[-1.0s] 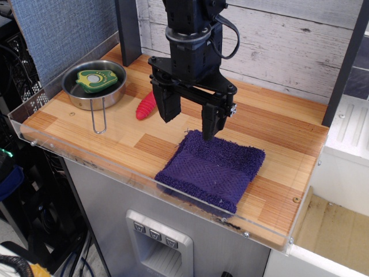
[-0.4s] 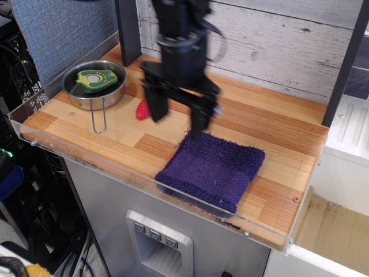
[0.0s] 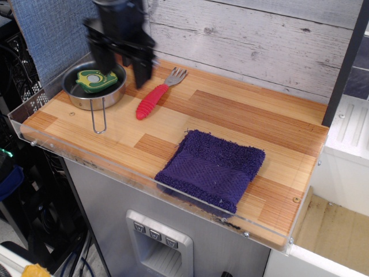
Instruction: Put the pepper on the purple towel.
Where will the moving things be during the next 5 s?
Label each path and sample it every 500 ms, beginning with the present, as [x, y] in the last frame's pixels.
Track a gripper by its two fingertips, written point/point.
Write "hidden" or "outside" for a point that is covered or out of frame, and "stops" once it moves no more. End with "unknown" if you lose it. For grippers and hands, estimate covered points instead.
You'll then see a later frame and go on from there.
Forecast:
green toy pepper half: [96, 81] [96, 81] [96, 81] [94, 81] [90, 80] [94, 64] [104, 36] [123, 30] [180, 110] [198, 166] [199, 164]
black robot gripper: [107, 72]/[140, 87] [82, 60]/[112, 73] [74, 64]/[103, 75] [72, 73]/[100, 81] [74, 83]/[102, 89] [80, 73]/[110, 78] [89, 48]/[121, 53] [107, 43]/[142, 49] [158, 122]/[203, 130] [175, 176]/[219, 187] [176, 173]/[221, 183]

